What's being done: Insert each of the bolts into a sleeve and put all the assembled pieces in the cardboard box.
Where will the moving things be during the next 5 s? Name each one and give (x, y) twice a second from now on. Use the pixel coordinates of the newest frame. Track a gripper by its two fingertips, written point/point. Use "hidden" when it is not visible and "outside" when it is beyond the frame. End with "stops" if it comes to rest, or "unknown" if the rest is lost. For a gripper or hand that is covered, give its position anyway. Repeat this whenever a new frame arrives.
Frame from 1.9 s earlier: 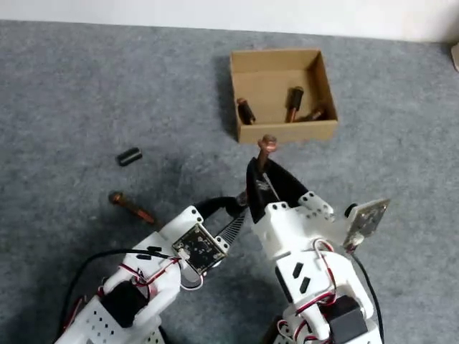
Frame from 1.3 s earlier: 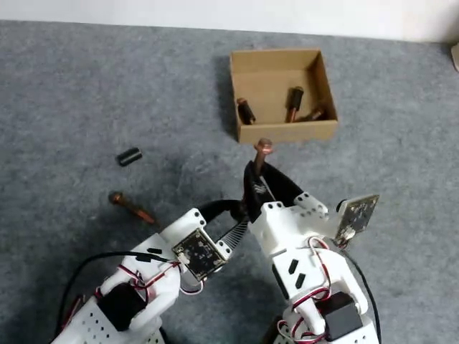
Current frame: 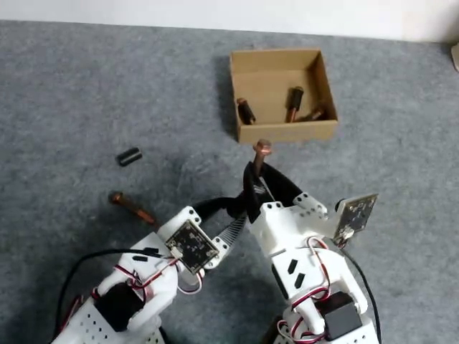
copper bolt: (257, 167) (246, 175) (236, 183) (230, 188) (226, 191) (214, 179) (205, 171) hidden hidden hidden hidden
black sleeve: (237, 206) (231, 200) (226, 195) (226, 193) (226, 192) (214, 180) (205, 171) hidden hidden hidden hidden
left gripper: (237, 199)/(247, 212) (229, 194)/(239, 207) (222, 190)/(233, 203) (222, 189)/(233, 203) (222, 189)/(232, 203) (211, 174)/(223, 185) (219, 138)/(233, 147) (255, 87)/(269, 97) (268, 90)/(286, 103) (283, 96)/(303, 112) (306, 107)/(323, 132)
right gripper: (250, 162)/(263, 162) (240, 168)/(253, 168) (232, 173)/(250, 171) (230, 176)/(272, 166) (229, 181)/(285, 167) (240, 175)/(297, 167) (261, 167)/(318, 166) (292, 162)/(342, 168) (315, 171)/(339, 176) (333, 177)/(336, 182) (329, 175)/(333, 180)

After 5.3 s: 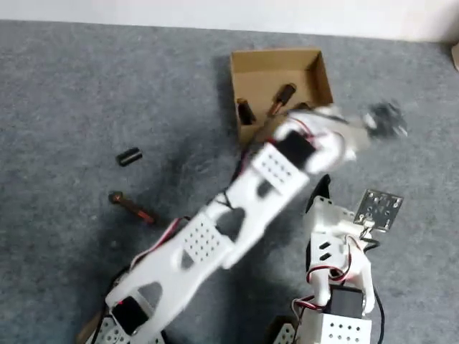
left gripper: (319, 115)/(335, 143) (334, 86)/(351, 133) (101, 128)/(120, 143) (56, 166)/(79, 169) (90, 192)/(117, 196) (67, 201)/(94, 203) (58, 204)/(86, 204) (48, 209)/(76, 207) (39, 214)/(68, 209) stops
right gripper: (327, 174)/(331, 178) (327, 174)/(331, 178) (327, 174)/(331, 178) (328, 173)/(331, 177) (300, 180)/(324, 176) (241, 202)/(293, 176) (198, 206)/(238, 164) (148, 182)/(178, 139) (111, 162)/(132, 120) (118, 165)/(142, 123) (123, 166)/(144, 130)

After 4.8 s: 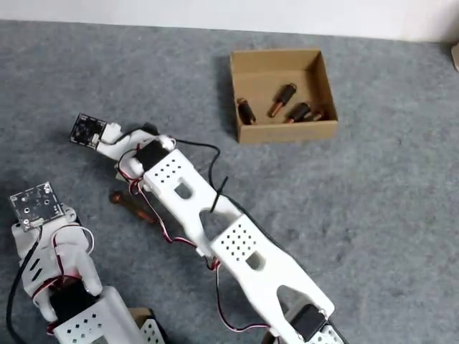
black sleeve: hidden hidden hidden hidden hidden (168, 90) (210, 62) (257, 143) (269, 209) (266, 214) (265, 214)
left gripper: (39, 214)/(68, 209) (38, 215)/(66, 210) (38, 215)/(67, 210) (39, 214)/(67, 209) (41, 213)/(70, 208) (49, 210)/(77, 206) (70, 205)/(100, 203) (97, 197)/(129, 196) (102, 206)/(131, 188) (119, 210)/(146, 193) (123, 211)/(142, 198)
right gripper: (123, 166)/(147, 125) (124, 166)/(139, 136) (125, 165)/(134, 146) (125, 165)/(133, 149) (131, 156)/(139, 141) (161, 111)/(173, 98) (207, 78)/(224, 67) (254, 160)/(271, 149) (267, 221)/(281, 213) (263, 224)/(278, 216) (262, 224)/(276, 216)

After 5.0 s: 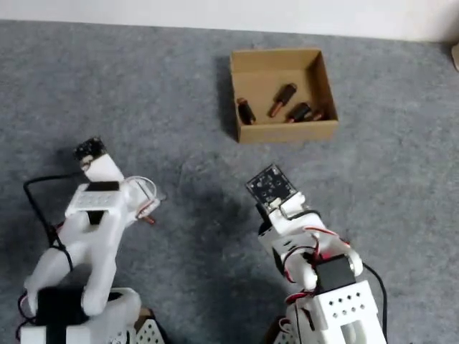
copper bolt: (132, 207) (133, 206) (143, 189) (133, 136) (189, 165) (206, 170) (213, 171) (208, 168) (206, 166) (193, 159) (201, 164)
black sleeve: (265, 214) (265, 216) (264, 216) (256, 195) (235, 196) (230, 202) (225, 205) (223, 204) (223, 204) (224, 199) (224, 199)
left gripper: (123, 211)/(142, 198) (125, 204)/(134, 199) (136, 188)/(146, 184) (129, 133)/(141, 129) (182, 158)/(196, 155) (199, 162)/(212, 159) (206, 162)/(218, 160) (201, 160)/(214, 157) (199, 158)/(211, 155) (186, 153)/(198, 149) (194, 157)/(206, 153)
right gripper: (262, 224)/(276, 216) (262, 226)/(276, 218) (261, 226)/(275, 218) (251, 205)/(266, 196) (231, 205)/(245, 195) (223, 209)/(237, 199) (218, 211)/(232, 201) (217, 212)/(231, 201) (218, 211)/(232, 201) stops

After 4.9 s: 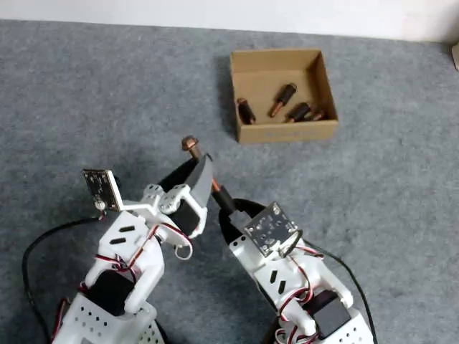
copper bolt: (202, 164) (196, 161) (198, 165) (206, 169) (213, 174) (204, 171) (201, 177) (193, 185) (184, 193) stops
black sleeve: (224, 199) (224, 199) (224, 200) (232, 194) (239, 189) (240, 188) hidden hidden hidden hidden hidden
left gripper: (195, 158)/(207, 153) (188, 155)/(201, 151) (191, 160)/(203, 156) (200, 168)/(211, 161) (208, 175)/(219, 168) (199, 171)/(210, 164) (196, 177)/(207, 171) (187, 185)/(197, 179) (178, 192)/(187, 188) stops
right gripper: (220, 209)/(234, 199) (220, 209)/(234, 199) (220, 209)/(233, 199) (229, 203)/(243, 193) (234, 197)/(249, 188) (235, 196)/(250, 187) (268, 239)/(282, 231) (280, 244)/(294, 236) (293, 249)/(307, 241) (293, 249)/(307, 241) (307, 243)/(341, 230)

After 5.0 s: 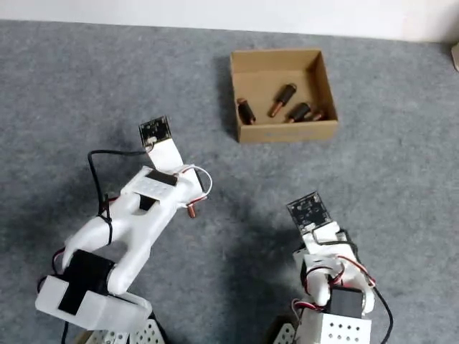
right gripper: (307, 243)/(341, 230) (308, 244)/(347, 229) (308, 248)/(351, 228) (305, 250)/(340, 232) (307, 250)/(337, 232) (315, 248)/(339, 220) (319, 254)/(343, 233) (297, 251)/(323, 226) (309, 243)/(335, 220) (312, 243)/(336, 221) (310, 248)/(330, 228)

